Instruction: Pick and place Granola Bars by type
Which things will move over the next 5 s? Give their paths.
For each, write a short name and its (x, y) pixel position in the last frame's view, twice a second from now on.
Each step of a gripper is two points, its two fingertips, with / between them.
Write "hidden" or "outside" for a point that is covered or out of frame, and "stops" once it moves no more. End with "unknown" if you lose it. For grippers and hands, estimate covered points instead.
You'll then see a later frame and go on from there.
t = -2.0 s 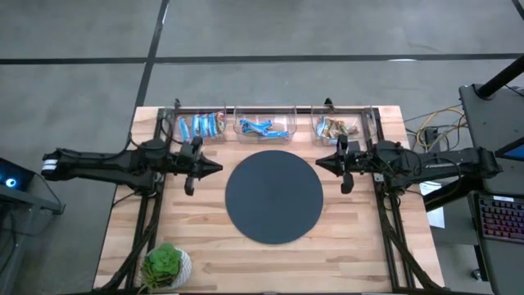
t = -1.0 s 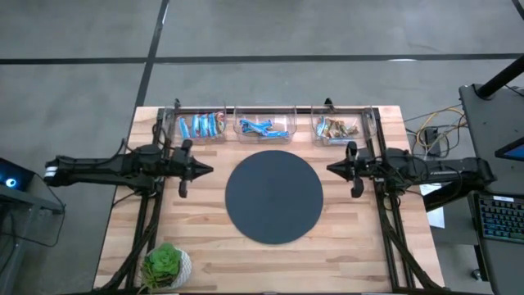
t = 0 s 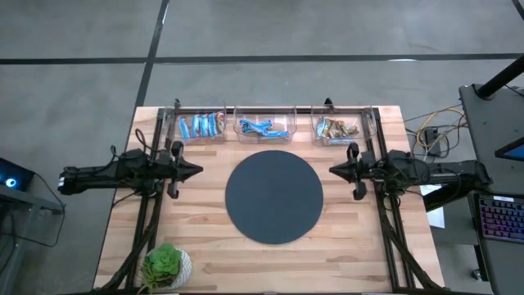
robot's right gripper: (329, 169)/(329, 169) (327, 171)/(327, 171) (327, 172)/(327, 172) (326, 173)/(326, 173) (326, 172)/(326, 172) (326, 172)/(326, 172) (325, 178)/(325, 178) (325, 180)/(325, 180) (326, 176)/(326, 176) (330, 175)/(330, 175) (333, 173)/(333, 173)

